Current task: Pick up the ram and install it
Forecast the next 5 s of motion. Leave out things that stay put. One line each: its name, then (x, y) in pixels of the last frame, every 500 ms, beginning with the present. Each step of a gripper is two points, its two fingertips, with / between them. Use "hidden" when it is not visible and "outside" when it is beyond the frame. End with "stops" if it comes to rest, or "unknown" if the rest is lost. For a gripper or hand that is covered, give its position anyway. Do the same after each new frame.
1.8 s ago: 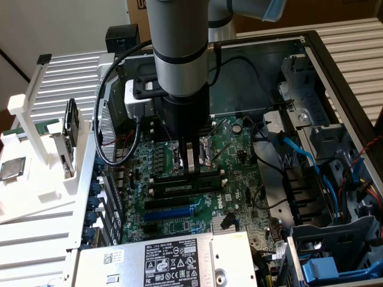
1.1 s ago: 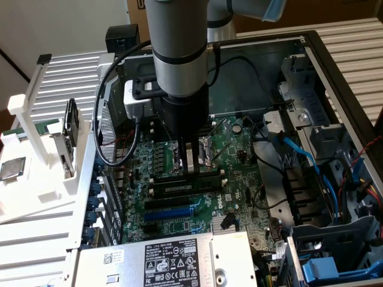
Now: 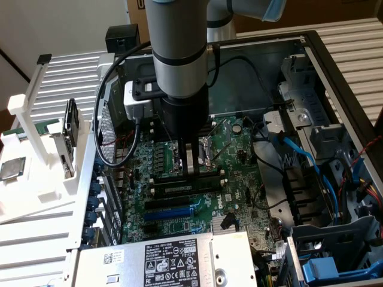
black two-finger gripper: (191, 181)/(191, 178) (191, 181)/(191, 178) (191, 180)/(191, 177) (191, 175)/(191, 173) (191, 170)/(191, 167) stops

